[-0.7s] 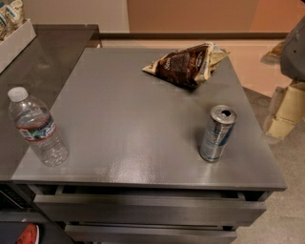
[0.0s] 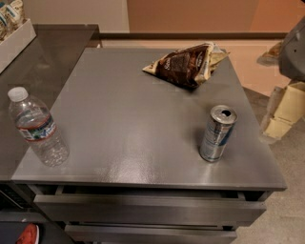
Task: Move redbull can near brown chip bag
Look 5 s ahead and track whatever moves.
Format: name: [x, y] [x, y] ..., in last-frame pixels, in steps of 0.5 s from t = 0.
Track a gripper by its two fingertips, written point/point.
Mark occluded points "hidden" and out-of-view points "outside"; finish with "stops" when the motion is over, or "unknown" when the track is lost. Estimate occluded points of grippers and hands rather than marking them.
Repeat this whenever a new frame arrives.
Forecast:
silver and blue Red Bull can: [218, 134] [218, 134] [218, 134] [218, 134] [218, 134] [216, 135] [209, 127] [199, 116] [191, 105] [186, 94] [186, 84]
robot gripper: [265, 140]/[259, 61] [251, 145]/[244, 70] [240, 153]/[233, 79] [232, 161]/[226, 88] [225, 160]/[221, 98] [218, 146]/[217, 111] [208, 132]/[209, 108] [196, 118]/[200, 96] [186, 106]/[192, 86] [180, 94]/[188, 76] [180, 83]/[187, 67]

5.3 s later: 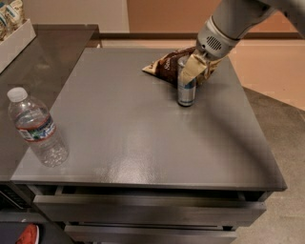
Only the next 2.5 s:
silver and blue Red Bull can: [187, 81] [190, 78] [191, 76] [193, 74] [195, 74] [196, 74]
brown chip bag: [187, 65] [188, 65] [188, 64] [190, 63] [193, 61] [195, 60]
robot gripper: [181, 81]/[188, 65] [182, 78]/[190, 63] [183, 74]/[192, 60] [186, 73]/[194, 59] [185, 76]/[198, 55] [184, 79]/[203, 51]

